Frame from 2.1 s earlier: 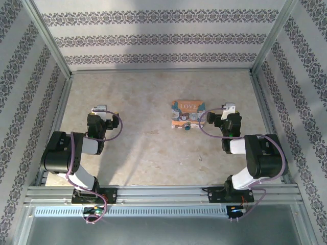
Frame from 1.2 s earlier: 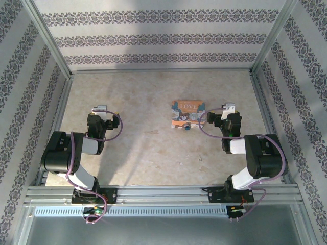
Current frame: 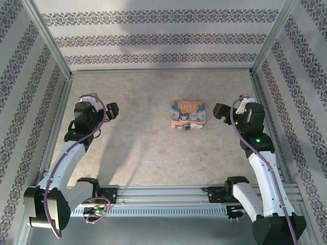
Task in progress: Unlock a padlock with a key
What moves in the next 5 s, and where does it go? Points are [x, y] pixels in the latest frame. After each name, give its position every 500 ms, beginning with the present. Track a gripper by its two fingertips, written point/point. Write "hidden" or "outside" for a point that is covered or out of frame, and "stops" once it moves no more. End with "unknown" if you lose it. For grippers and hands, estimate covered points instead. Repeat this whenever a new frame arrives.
orange LOVE tin box: [188, 114] [188, 114] [188, 114] [185, 114] [181, 115] [172, 117] [169, 118] stops
small blue padlock: [188, 127] [188, 127] [188, 127] [185, 127] [180, 128] [169, 129] [164, 131] stops
robot's left gripper: [98, 108]/[115, 104] [124, 119]/[138, 114] [151, 119]/[163, 114] [163, 113]/[175, 108] [167, 112]/[179, 107] [157, 110]/[170, 106] [147, 111]/[161, 106] [122, 124]/[137, 119] [120, 131]/[133, 124] stops
robot's right gripper: [218, 105]/[236, 110] [210, 114]/[224, 121] [206, 112]/[219, 121] [195, 105]/[207, 113] [185, 107]/[197, 113] [172, 114]/[185, 119] [178, 115]/[192, 119] [196, 131]/[210, 134] [198, 154]/[205, 155] [199, 158]/[204, 158] [198, 158]/[202, 158]

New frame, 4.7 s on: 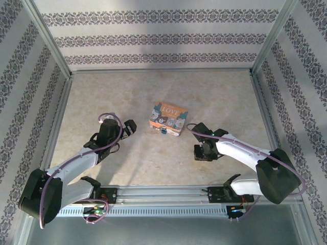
small silver key: hidden hidden hidden hidden hidden hidden [157, 116] [148, 118] [148, 119] hidden hidden
robot's left gripper: [119, 129]/[133, 122] [119, 129]/[133, 122] [119, 129]/[133, 122] [118, 125]/[132, 118] [126, 117]/[138, 109] [142, 120]/[146, 106] [153, 121]/[150, 106] [159, 120]/[154, 107] [156, 118]/[152, 109] [154, 115]/[152, 110] [153, 114]/[153, 113]
robot's right gripper: [198, 157]/[203, 158] [198, 158]/[201, 158] [199, 158]/[199, 158] [198, 155]/[198, 155] [193, 140]/[193, 140] [180, 122]/[180, 122] [160, 111]/[160, 111] [148, 111]/[149, 111] [149, 112]/[149, 112] [150, 114]/[150, 114] [151, 113]/[151, 113]

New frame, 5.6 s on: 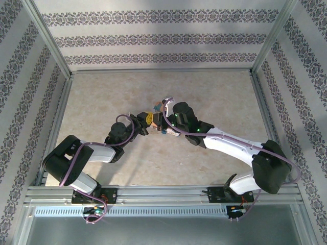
small silver key: hidden [151, 121] [145, 107] [147, 105] [150, 106] [153, 106] [153, 106] [153, 107] hidden hidden hidden
robot's left gripper: [153, 113]/[153, 113] [152, 113]/[152, 113] [143, 96]/[143, 96] [151, 101]/[151, 101] [152, 102]/[152, 102] [152, 102]/[152, 102] [152, 101]/[152, 101] [151, 101]/[153, 102] [137, 100]/[144, 101] [135, 121]/[144, 121] [135, 130]/[145, 130]
robot's right gripper: [152, 114]/[152, 114] [159, 115]/[163, 114] [167, 113]/[174, 111] [156, 111]/[159, 108] [148, 112]/[149, 110] [147, 111]/[148, 111] [148, 111]/[148, 111] [149, 112]/[149, 112] [161, 117]/[161, 117] [171, 121]/[171, 121] [169, 117]/[169, 117]

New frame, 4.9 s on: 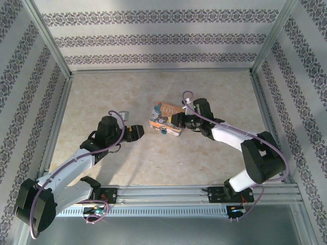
robot's left gripper: [135, 128]/[144, 128] [136, 131]/[145, 131] [136, 132]/[146, 132] [139, 137]/[149, 137] [143, 136]/[155, 138] [151, 135]/[162, 138] [156, 132]/[165, 135] [158, 132]/[165, 134] [162, 134]/[168, 135] [162, 133]/[166, 133] [162, 133]/[165, 133]
robot's right gripper: [169, 119]/[169, 119] [165, 112]/[165, 112] [163, 115]/[163, 115] [159, 116]/[159, 116] stops

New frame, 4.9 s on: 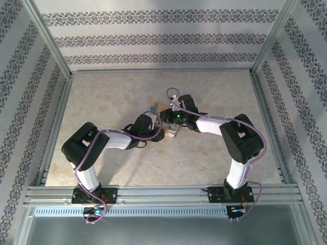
orange LOVE tin box: [164, 120] [166, 120] [168, 121] stops
robot's right gripper: [158, 116]/[158, 116] [162, 112]/[162, 112] [175, 133]/[176, 133] [175, 146]/[175, 146] [173, 144]/[173, 144] [172, 141]/[172, 141] [172, 139]/[172, 139] [172, 137]/[172, 137] stops

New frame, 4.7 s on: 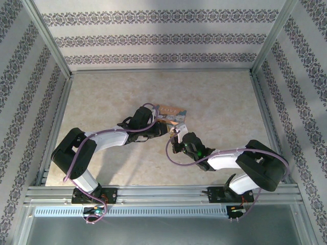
robot's right gripper: [171, 135]/[171, 135] [172, 135]/[172, 135] [171, 134]/[171, 134] [172, 134]/[172, 134] [173, 134]/[173, 134] [173, 134]/[173, 134] [171, 132]/[171, 132] [171, 130]/[171, 130] [170, 129]/[170, 129] [168, 127]/[168, 127] [167, 130]/[167, 130]

